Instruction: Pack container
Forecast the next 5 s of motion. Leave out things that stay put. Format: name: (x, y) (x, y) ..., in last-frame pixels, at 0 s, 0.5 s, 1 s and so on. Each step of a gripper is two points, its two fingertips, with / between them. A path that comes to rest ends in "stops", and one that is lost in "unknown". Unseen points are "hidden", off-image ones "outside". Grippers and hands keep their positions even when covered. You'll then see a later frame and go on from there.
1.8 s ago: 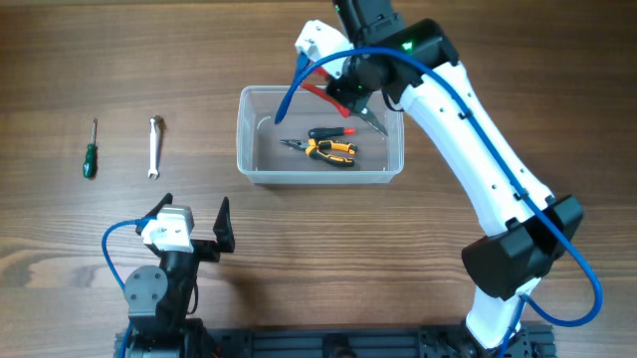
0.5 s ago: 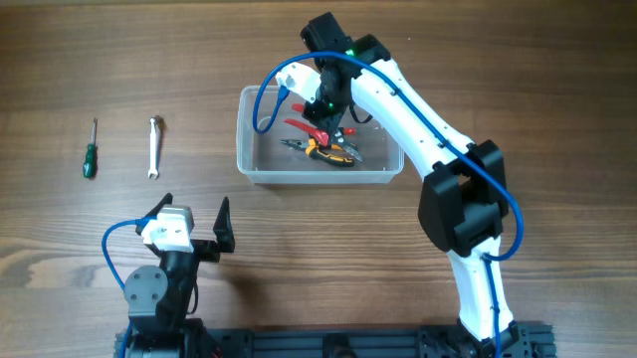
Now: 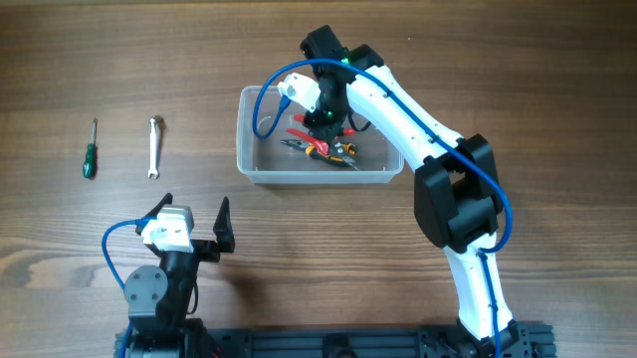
robot's left gripper: (172, 195)/(225, 199) (172, 195)/(225, 199) (172, 195)/(225, 199) (172, 195)/(225, 199) (172, 195)/(225, 199) (172, 195)/(225, 199) (181, 197)/(229, 199) (125, 154)/(188, 154) (93, 148)/(152, 140) (106, 135)/(155, 125) (109, 122)/(156, 117)
robot's right gripper: (314, 130)/(317, 125) (304, 133)/(326, 96) (438, 2)/outside (572, 72)/outside (557, 124)/(618, 152) (528, 161)/(584, 186) (528, 151)/(582, 176) (530, 146)/(585, 170) stops

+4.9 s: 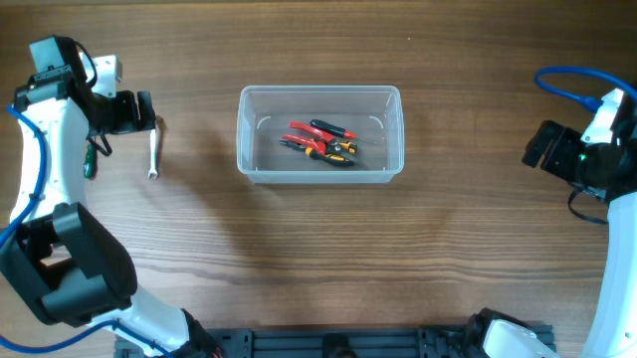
robot's left gripper: (107, 123)/(155, 117) (116, 127)/(162, 122) (124, 122)/(171, 122) (126, 134)/(172, 130) (124, 127)/(170, 124) (132, 136)/(176, 132) (132, 139)/(176, 135) (133, 141)/(178, 137) (140, 136)/(169, 134) (149, 135)/(160, 135) (156, 135)/(159, 134)

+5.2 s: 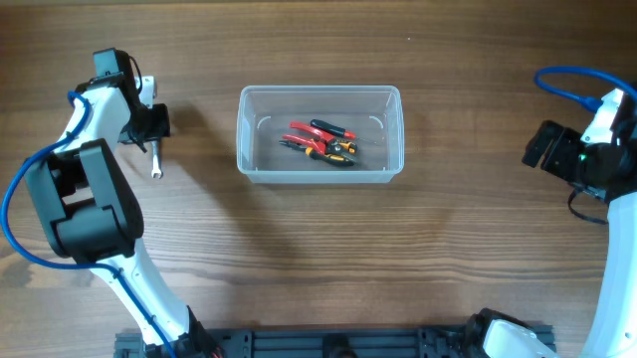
small silver wrench: (155, 147) (179, 122) (233, 84) (296, 108) (319, 124) (320, 133) (324, 140) stops
black and red screwdriver: (340, 132) (340, 132) (340, 132) (340, 132) (340, 132) (341, 131) (342, 127) (344, 119) stops
robot's left gripper: (156, 135)/(159, 134) (156, 113)/(156, 113) (267, 74)/(268, 75) (334, 101)/(334, 101) (332, 109)/(332, 109) (327, 120)/(328, 121) (326, 118)/(330, 123) (274, 47)/(317, 82) (32, 135)/(91, 109) (23, 110)/(84, 104) (62, 153)/(112, 147)

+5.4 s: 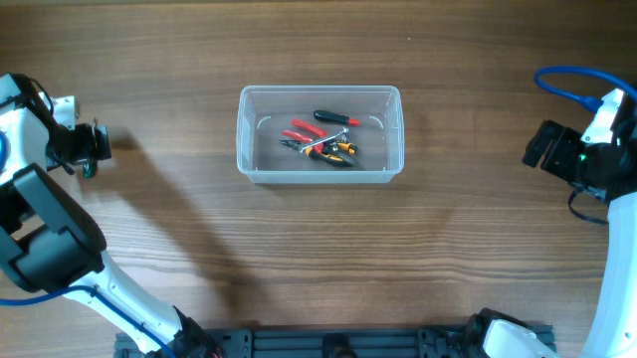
green-handled screwdriver: (91, 150) (91, 150) (91, 150) (91, 150) (91, 150) (91, 150) (93, 149) (93, 147) (98, 123) (138, 61) (243, 95)
robot's left gripper: (63, 162)/(111, 153) (70, 160)/(116, 155) (70, 162)/(116, 158) (70, 160)/(116, 156) (75, 161)/(120, 157) (86, 159)/(109, 157) (91, 158)/(104, 157) (94, 158)/(101, 157) (91, 138)/(92, 138) (166, 41)/(167, 41) (337, 89)/(337, 89)

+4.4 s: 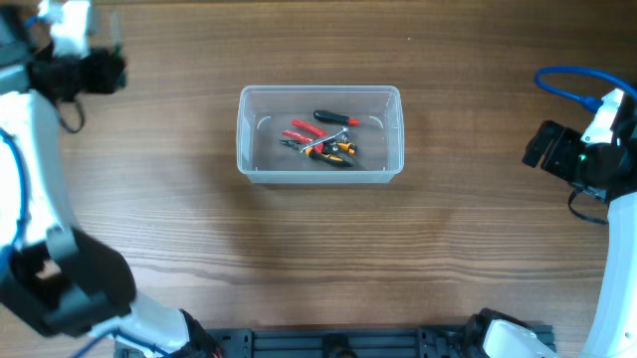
green-handled screwdriver: (117, 54) (222, 88) (327, 123) (317, 130) (319, 123) stops
robot's left gripper: (128, 57)/(129, 57) (324, 74)/(324, 75) (322, 131)/(323, 131) (310, 135)/(313, 139) (302, 92)/(331, 125) (197, 107)/(255, 151) (104, 275)/(182, 303) (167, 233)/(223, 230) (188, 179)/(240, 180) (163, 186)/(214, 185) (172, 192)/(221, 189)

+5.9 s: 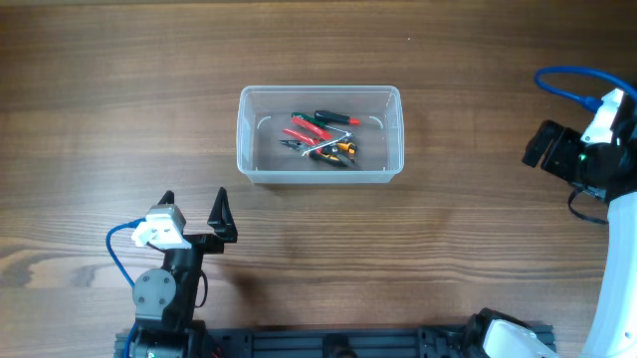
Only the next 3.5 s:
robot's right gripper: (530, 146)/(584, 170) (563, 90)/(621, 119) (511, 143)/(565, 149) (466, 173)/(519, 170) (451, 183)/(501, 181) stops

